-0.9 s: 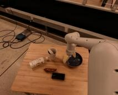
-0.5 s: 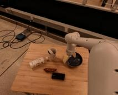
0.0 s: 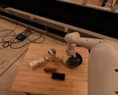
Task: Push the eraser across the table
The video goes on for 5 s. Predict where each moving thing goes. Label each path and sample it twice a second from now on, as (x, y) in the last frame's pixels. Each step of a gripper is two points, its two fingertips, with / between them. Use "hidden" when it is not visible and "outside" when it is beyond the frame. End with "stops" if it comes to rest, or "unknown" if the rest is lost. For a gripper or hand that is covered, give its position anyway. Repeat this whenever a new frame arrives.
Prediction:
black eraser: (58, 76) (58, 76) (58, 76) (58, 76) (58, 76) (58, 76) (58, 76) (58, 76) (58, 76) (55, 76) (50, 75)
robot's right gripper: (65, 63)/(73, 58) (65, 63)/(73, 58) (65, 63)/(73, 58) (65, 63)/(73, 58) (69, 62)/(78, 57) (71, 69)/(81, 63) (71, 76)/(82, 71) (69, 78)/(80, 74) (67, 78)/(78, 74) (63, 79)/(74, 74) (58, 78)/(69, 73)

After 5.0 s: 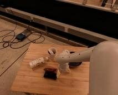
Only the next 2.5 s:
black eraser: (50, 75) (47, 75) (44, 75) (41, 76) (38, 76) (36, 76)
robot's right gripper: (58, 78)/(69, 73) (55, 77)/(66, 72) (52, 76)/(63, 71) (48, 77)/(60, 72) (46, 77)/(57, 72) (42, 78)/(54, 72)

